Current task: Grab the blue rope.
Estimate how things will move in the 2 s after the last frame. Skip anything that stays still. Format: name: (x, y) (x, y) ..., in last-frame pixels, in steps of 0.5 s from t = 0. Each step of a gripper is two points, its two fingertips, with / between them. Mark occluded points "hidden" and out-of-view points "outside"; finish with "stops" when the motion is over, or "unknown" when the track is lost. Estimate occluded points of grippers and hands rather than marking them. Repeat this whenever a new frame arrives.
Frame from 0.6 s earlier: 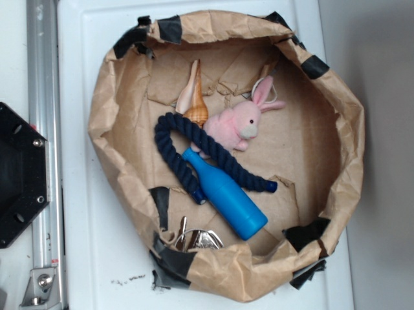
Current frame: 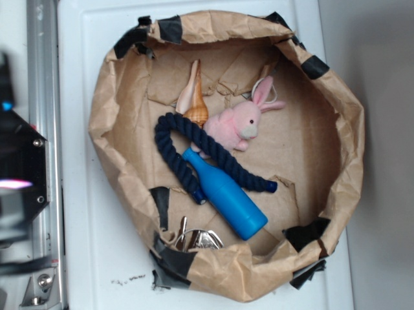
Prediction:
black robot gripper: outside (179, 118)/(147, 154) (225, 124)/(193, 159) (229, 137)/(204, 165) (221, 145)/(210, 158)

